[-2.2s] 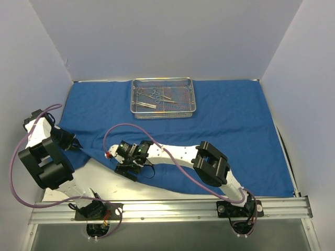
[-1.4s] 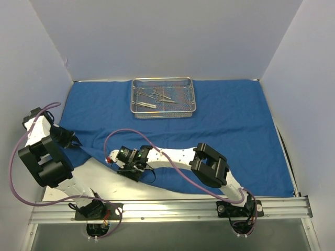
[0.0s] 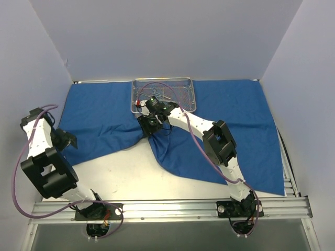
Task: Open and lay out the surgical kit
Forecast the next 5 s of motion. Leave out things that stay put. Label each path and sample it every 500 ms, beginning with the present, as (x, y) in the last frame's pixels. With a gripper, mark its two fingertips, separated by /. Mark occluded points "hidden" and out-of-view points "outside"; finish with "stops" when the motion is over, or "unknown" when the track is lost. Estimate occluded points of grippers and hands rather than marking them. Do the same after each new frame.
blue surgical drape: (177, 131) (177, 131) (177, 131) (177, 131) (177, 131) (177, 131) (177, 131) (177, 131) (176, 132) (174, 135) (173, 137)
left gripper: (77, 148)/(66, 152) (77, 153)/(67, 156) (83, 147)/(73, 149) (83, 144)/(73, 146) (79, 152)/(70, 153) (79, 156)/(71, 156) (79, 156)/(72, 156) (77, 156)/(73, 157) (72, 153)/(70, 154) (63, 148)/(61, 150) (56, 157)/(54, 158)
right gripper: (146, 135)/(148, 136) (146, 140)/(148, 140) (146, 140)/(149, 140) (147, 139)/(149, 139) (147, 139)/(151, 139) (148, 140)/(151, 140) (148, 140)/(152, 140) (151, 137)/(154, 138) (152, 136)/(156, 136) (154, 138)/(157, 138) (156, 146)/(159, 146)

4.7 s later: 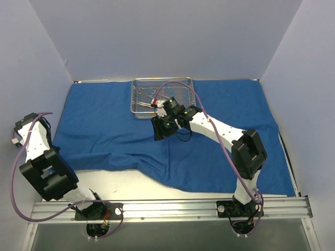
blue surgical drape: (173, 136) (172, 138) (172, 139) (171, 141) (169, 142) stops
left gripper: (59, 151)/(58, 152) (54, 160)/(52, 162) (67, 150)/(61, 156) (89, 148)/(83, 152) (96, 152)/(94, 154) (98, 153)/(96, 155) (96, 153)/(94, 154) (101, 141)/(98, 143) (106, 131)/(100, 135) (107, 125)/(99, 130) (110, 122)/(99, 127)
right gripper: (155, 140)/(158, 140) (157, 149)/(160, 149) (149, 158)/(151, 158) (142, 172)/(144, 172) (139, 169)/(141, 169) (156, 161)/(158, 161) (176, 158)/(178, 158) (202, 144)/(205, 145) (215, 146)/(218, 146) (212, 132)/(217, 133) (200, 107)/(209, 109)

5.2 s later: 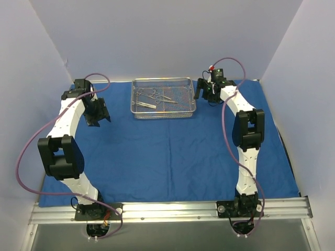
wire mesh tray: (163, 98) (163, 98) (162, 98) (158, 98) (156, 102) (118, 120) (104, 128) (99, 126) (94, 129) (90, 133) (90, 133)
steel scissors: (166, 101) (166, 101) (165, 101) (161, 101) (159, 104) (123, 120) (109, 130) (105, 129) (101, 133) (97, 135) (96, 136)
steel ring-handled forceps: (160, 95) (160, 95) (159, 95) (156, 95) (153, 98) (119, 114) (102, 125) (100, 123) (96, 126) (92, 129) (91, 129)
steel ring-handled forceps: (146, 95) (146, 95) (144, 95) (141, 94) (138, 100) (103, 116) hidden hidden hidden hidden hidden
steel tweezers: (146, 105) (146, 106) (146, 106) (141, 104) (139, 109) (107, 123) (86, 135) (81, 131) (77, 133) (73, 138) (72, 138)
left gripper: (110, 121)/(99, 126) (111, 124)/(100, 129) (110, 124)/(99, 129) (110, 123)/(99, 128) (109, 123)/(98, 128) (106, 122)/(96, 128) (100, 124)/(90, 130) (95, 130)/(86, 137) (94, 130)/(85, 137) (96, 130)/(85, 138) (99, 125)/(84, 135)
right gripper: (195, 99)/(206, 100) (186, 103)/(198, 105) (188, 104)/(191, 105) (183, 105)/(186, 106) (181, 106)/(184, 107) (146, 122)/(148, 123) (132, 129)/(135, 130) (125, 134)/(128, 135) (120, 139)/(123, 140) (118, 140)/(121, 141) (121, 133)/(132, 133)

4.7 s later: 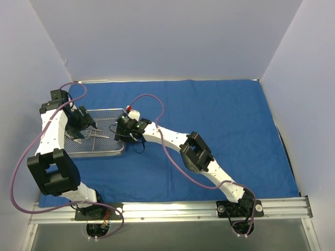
steel scissors: (96, 136) (96, 136) (96, 136) (96, 136) (96, 136) (96, 136) (96, 136) (96, 136) (94, 135) (112, 122) (138, 107)
left gripper: (96, 128)/(84, 138) (102, 123)/(84, 132) (95, 117)/(78, 131) (99, 126)/(91, 138) (100, 128)/(95, 138) (101, 131)/(98, 138) (102, 135)/(100, 139) (101, 136)/(100, 138) (99, 136)/(98, 138) (116, 124)/(115, 126) (140, 111)/(139, 113)
right gripper: (115, 140)/(125, 142) (126, 127)/(138, 126) (170, 109)/(183, 110) (181, 122)/(194, 122) (190, 118)/(203, 119) (195, 116)/(209, 117) (196, 115)/(209, 117) (197, 115)/(210, 116) (196, 115)/(209, 116) (183, 108)/(195, 111) (167, 101)/(177, 105)

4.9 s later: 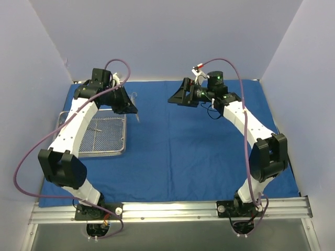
steel scissors: (135, 107) (157, 108) (160, 107) (162, 107) (182, 106) (226, 117) (245, 135) (246, 140) stops
left gripper: (138, 110)/(137, 113) (159, 112)/(158, 114) (161, 111)/(161, 113) (160, 112)/(157, 114) (148, 111)/(136, 115) (119, 115)/(101, 119) (110, 115)/(93, 119) (110, 115)/(92, 119) (107, 114)/(89, 119) (103, 119)/(86, 126) (96, 122)/(84, 129)
right gripper: (168, 101)/(179, 105) (159, 101)/(164, 104) (156, 104)/(160, 107) (158, 104)/(159, 105) (178, 103)/(180, 104) (224, 114)/(226, 115) (242, 133)/(244, 133) (244, 139)/(246, 139) (241, 138)/(248, 138) (224, 123)/(233, 124) (208, 114)/(219, 115)

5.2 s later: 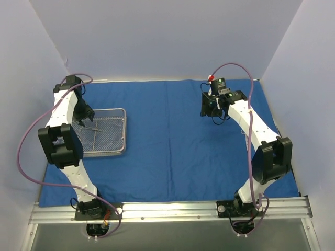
steel ring-handled forceps: (91, 129) (91, 129) (91, 129) (90, 129) (95, 126) (109, 119) (123, 113) (149, 110) (160, 108) (164, 100) (165, 97)
left gripper: (92, 121)/(84, 126) (92, 120)/(86, 126) (95, 126)/(89, 132) (95, 128)/(92, 131) (100, 127)/(99, 129) (113, 122)/(112, 124) (126, 116)/(125, 119) (150, 114)/(149, 117) (160, 113)/(159, 115) (164, 106)/(163, 108) (165, 104)/(164, 106)
right gripper: (202, 116)/(213, 117) (201, 116)/(213, 116) (202, 117)/(214, 117) (205, 116)/(216, 116) (202, 114)/(214, 115) (192, 112)/(204, 113) (182, 110)/(194, 111) (171, 106)/(179, 108) (163, 97)/(168, 99) (159, 100)/(162, 102) (160, 99)/(161, 101)

